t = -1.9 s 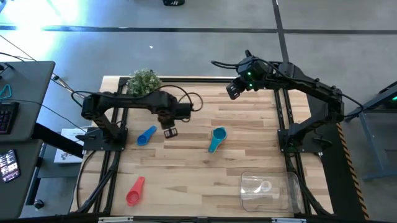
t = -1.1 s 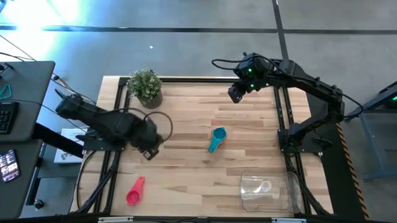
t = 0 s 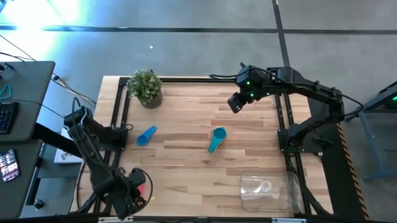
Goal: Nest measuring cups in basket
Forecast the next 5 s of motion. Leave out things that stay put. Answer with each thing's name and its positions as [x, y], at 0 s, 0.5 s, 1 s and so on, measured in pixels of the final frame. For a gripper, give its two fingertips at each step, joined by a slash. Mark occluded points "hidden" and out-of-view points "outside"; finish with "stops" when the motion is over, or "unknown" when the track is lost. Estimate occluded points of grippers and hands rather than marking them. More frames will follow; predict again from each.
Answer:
red measuring cup: [135, 192] [135, 192] [135, 192] [143, 184] [152, 174] [162, 164] [176, 150] [189, 137] [198, 134] [203, 126] [208, 121]
robot's left gripper: [135, 189]/[137, 193] [133, 199]/[136, 204] [135, 201]/[138, 206] [134, 200]/[136, 205] [141, 196]/[141, 196] [154, 174]/[154, 174] [169, 153]/[169, 153] [177, 137]/[177, 137] [188, 131]/[187, 131] [194, 124]/[194, 124] [199, 118]/[199, 118]
robot's right gripper: [231, 101]/[234, 99] [231, 102]/[234, 99] [231, 102]/[234, 99] [231, 102]/[234, 99] [231, 102]/[234, 99] [231, 101]/[234, 99] [227, 108]/[230, 105] [220, 106]/[221, 104] [215, 113]/[216, 111] [209, 119]/[210, 116] [208, 124]/[210, 120]

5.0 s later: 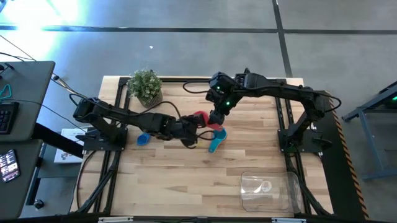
red measuring cup: [208, 121] [209, 121] [210, 120] [213, 114] [220, 101] [237, 82] [242, 84] [236, 98] [228, 112] [221, 127] [218, 138]
robot's left gripper: [199, 118]/[199, 118] [200, 117]/[200, 117] [201, 116]/[199, 117] [202, 109]/[200, 111] [195, 92]/[195, 95] [172, 82]/[174, 85] [154, 78]/[156, 81] [145, 76]/[148, 80] [143, 77]/[145, 80] [144, 78]/[146, 82] [145, 80]/[147, 83]
robot's right gripper: [208, 124]/[210, 120] [210, 123]/[210, 123] [210, 125]/[210, 124] [214, 117]/[214, 117] [221, 106]/[221, 106] [239, 87]/[239, 87] [245, 86]/[245, 86] [233, 100]/[233, 100] [230, 112]/[230, 112] [219, 131]/[219, 131] [216, 138]/[216, 138]

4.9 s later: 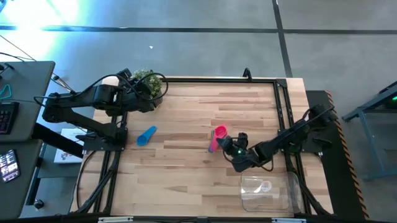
robot's left gripper: [145, 80]/[147, 83] [145, 80]/[147, 83] [146, 82]/[148, 85] [146, 82]/[148, 85] [146, 82]/[148, 85] [146, 82]/[148, 85] [146, 82]/[148, 86] [148, 87]/[150, 90] stops
robot's right gripper: [216, 138]/[216, 138] [215, 139]/[215, 139] [214, 139]/[214, 139] [213, 139]/[214, 140] [213, 142]/[215, 144] [214, 143]/[215, 145] [215, 136]/[216, 137] [207, 145]/[208, 146] [215, 137]/[218, 136] [225, 148]/[228, 145] [222, 150]/[225, 147]

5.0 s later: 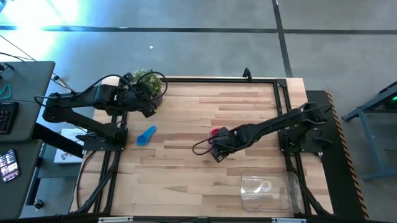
robot's left gripper: [149, 87]/[151, 90] [149, 87]/[151, 90] [149, 87]/[151, 90] [153, 99]/[155, 102] [148, 109]/[151, 110] [143, 113]/[146, 114] [140, 122]/[143, 123] [136, 133]/[139, 135] [135, 135]/[138, 137] [137, 136]/[140, 138] [138, 139]/[140, 140]
robot's right gripper: [222, 150]/[225, 147] [218, 149]/[222, 147] [217, 148]/[220, 146] [217, 130]/[220, 128] [224, 100]/[227, 97] [230, 88]/[232, 84] stops

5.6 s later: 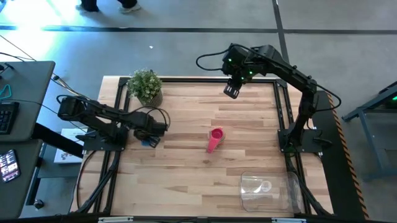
blue measuring cup: [150, 138] [170, 133] [180, 129] [183, 127] [184, 129] [186, 126] [188, 123] [190, 121] [190, 121] [198, 117] hidden
robot's left gripper: [142, 138]/[143, 138] [161, 131]/[161, 131] [175, 121]/[175, 121] [178, 118]/[178, 118] [178, 117]/[178, 117] [179, 117]/[179, 117] [184, 113]/[184, 113] [187, 112]/[187, 112] [187, 111]/[187, 112] [187, 108]/[186, 112] [179, 103]/[180, 108]
robot's right gripper: [230, 86]/[232, 82] [226, 98]/[228, 95] [220, 116]/[223, 113] [203, 123]/[206, 120] [195, 126]/[198, 124] [192, 128]/[195, 125] [194, 127]/[197, 124] [196, 127]/[198, 125] [197, 126]/[197, 126] [203, 124]/[203, 124] [219, 122]/[219, 122]

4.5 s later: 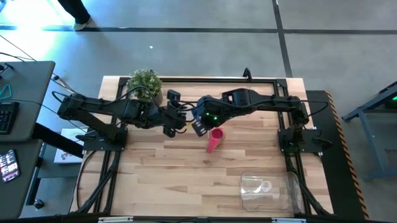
blue measuring cup: [198, 117] hidden hidden hidden [232, 118] [230, 118] [229, 120] [223, 126] [217, 132] [212, 138] [212, 138]
robot's left gripper: [187, 108]/[186, 112] [179, 103]/[180, 108] [169, 102]/[170, 107] [160, 95]/[162, 100] stops
robot's right gripper: [203, 124]/[203, 124] [219, 122]/[219, 122] [219, 117]/[219, 117] [232, 115]/[232, 115] [235, 122]/[235, 122] [230, 123]/[230, 123] [226, 126]/[226, 126] [223, 131]/[223, 131] [213, 136]/[213, 136] [208, 144]/[208, 144] [208, 144]/[208, 144]

